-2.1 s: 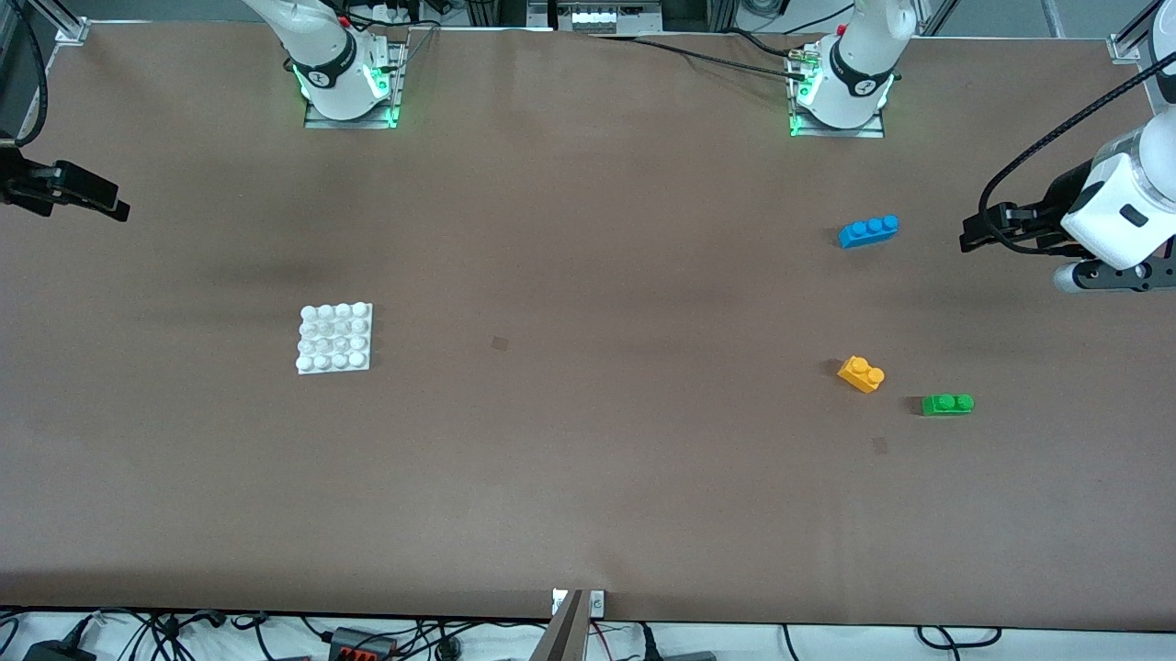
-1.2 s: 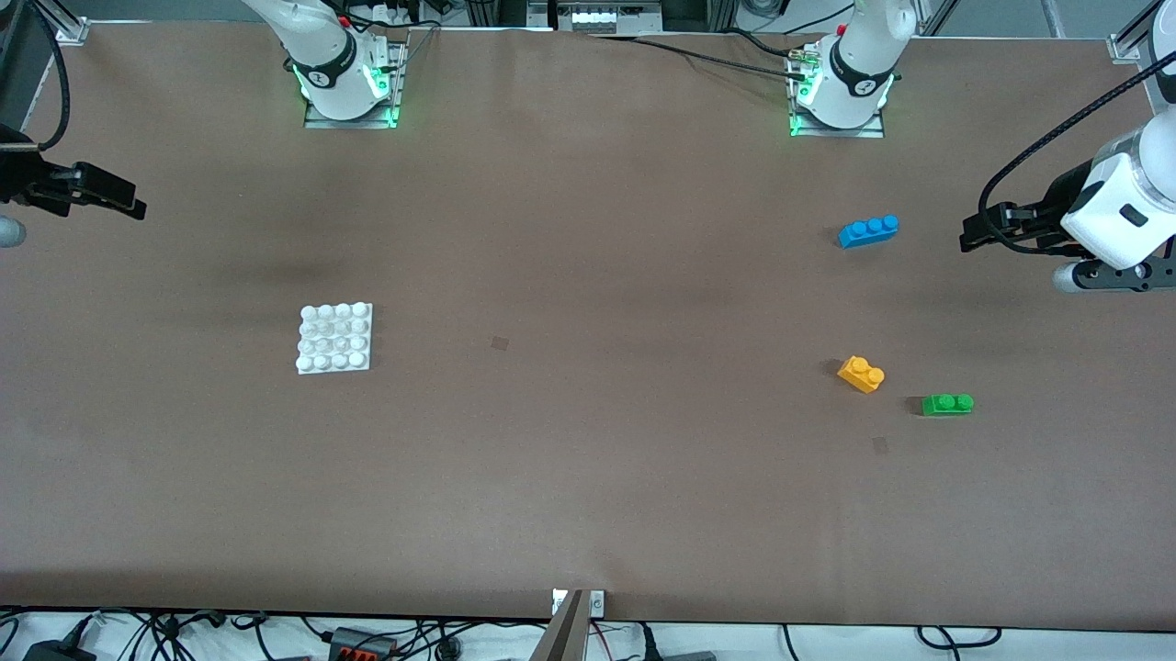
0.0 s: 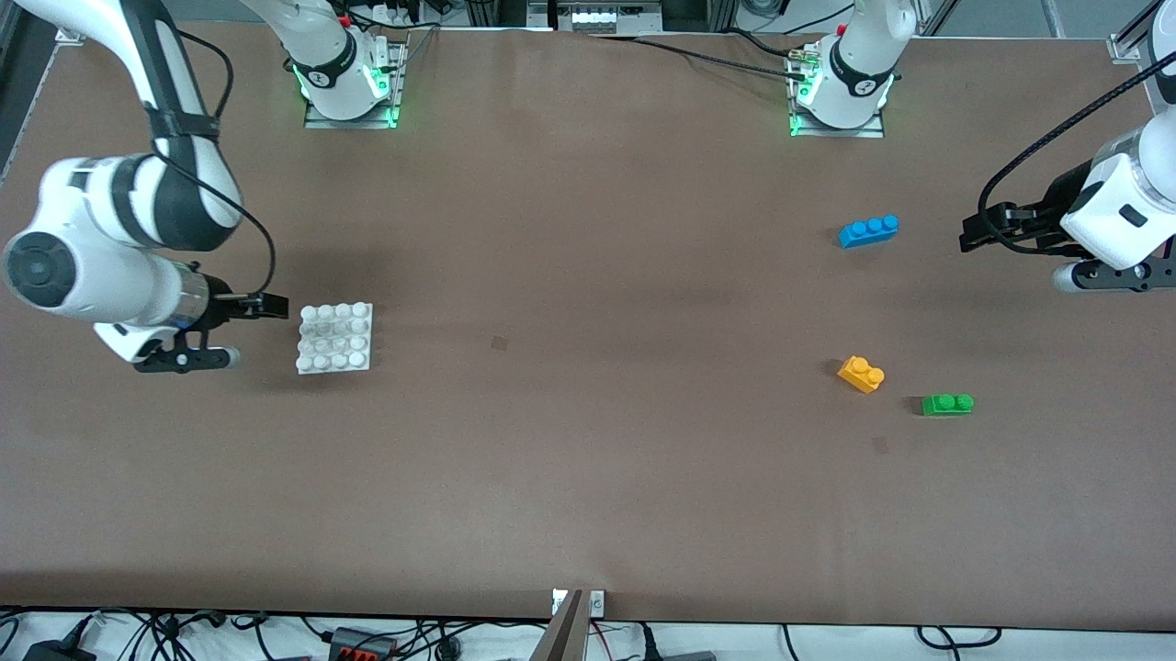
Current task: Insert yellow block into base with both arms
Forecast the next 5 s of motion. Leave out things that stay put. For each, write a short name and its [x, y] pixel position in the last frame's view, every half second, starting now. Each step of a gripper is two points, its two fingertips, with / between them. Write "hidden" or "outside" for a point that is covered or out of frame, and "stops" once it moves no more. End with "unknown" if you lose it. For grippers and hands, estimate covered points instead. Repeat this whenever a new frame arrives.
white studded base: [334, 338] [334, 338] [334, 338] [334, 338] [334, 338] [336, 338] [341, 338] [392, 336] [451, 334] [526, 329] [599, 324]
robot's left gripper: [964, 245]/[1033, 243] [964, 245]/[1033, 243] [964, 245]/[1033, 243] [929, 276]/[994, 281] [864, 334]/[918, 344] [848, 341]/[896, 364] [845, 350]/[891, 375] [838, 354]/[880, 382] stops
robot's right gripper: [227, 315]/[281, 312] [264, 340]/[313, 333] [280, 341]/[327, 334] [288, 342]/[334, 336] [297, 343]/[341, 334] [300, 343]/[333, 337] [302, 342]/[331, 337] [327, 341]/[354, 336] [414, 335]/[442, 333] [503, 334]/[532, 333] [568, 324]/[597, 322]

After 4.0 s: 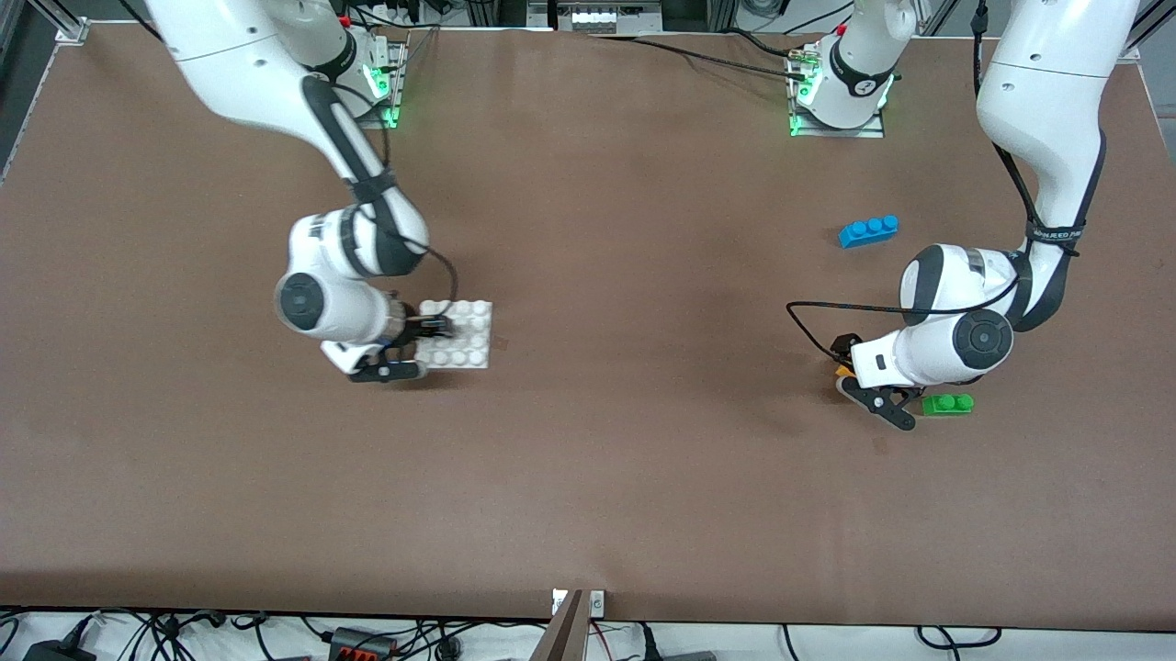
white studded base: [454, 334] [527, 329] [601, 324] [612, 321] stops
yellow block: [856, 375] [855, 374] [855, 373] [853, 370] [836, 355] [801, 334] hidden hidden hidden hidden hidden
robot's left gripper: [838, 357]/[880, 385] [837, 357]/[878, 384] [840, 360]/[873, 382] [841, 360]/[870, 380] [833, 344]/[863, 365] [749, 312]/[782, 328] [646, 290]/[680, 301] [614, 298]/[648, 307] [590, 293]/[624, 299] [594, 299]/[627, 303] [597, 303]/[631, 305]
robot's right gripper: [416, 335]/[444, 333] [505, 334]/[534, 333] [568, 324]/[598, 322] [575, 325]/[613, 321] [482, 323]/[536, 321] [295, 300]/[360, 299] [130, 292]/[204, 287] [87, 262]/[156, 255] [91, 232]/[157, 222] [27, 196]/[103, 192] [40, 203]/[114, 198]

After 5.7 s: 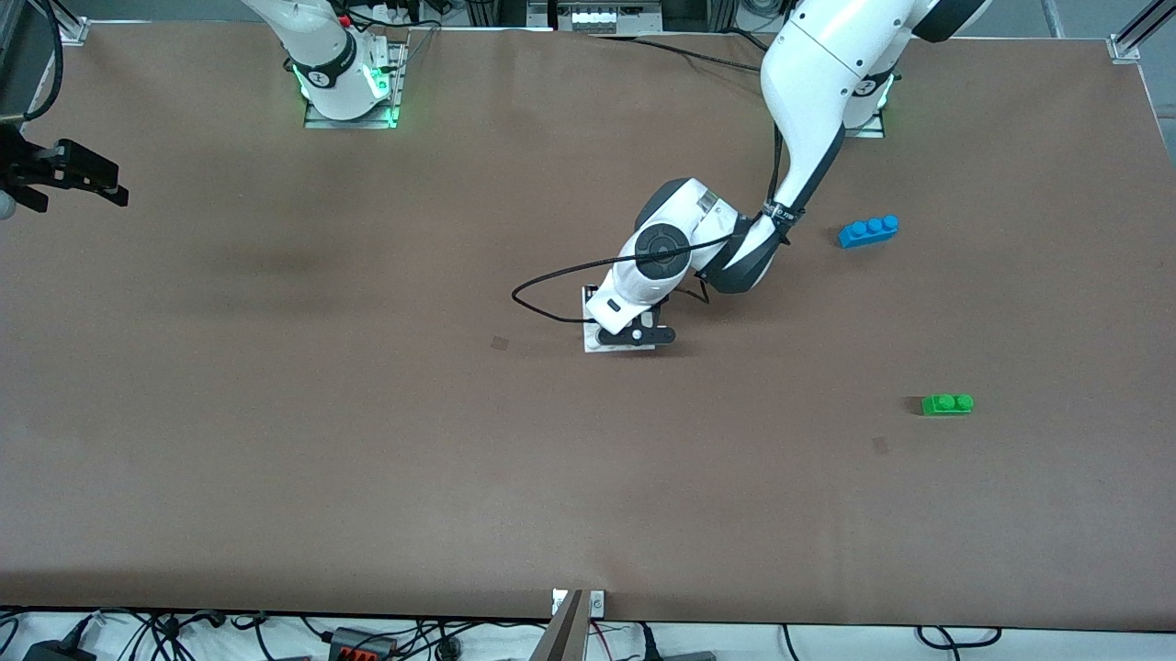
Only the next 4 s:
robot's left gripper: [600, 304]/[633, 303] [601, 305]/[647, 303] [665, 328]/[718, 323] [815, 323]/[874, 319] [903, 293]/[966, 284] [953, 268]/[1023, 259] [930, 253]/[1001, 246] stops

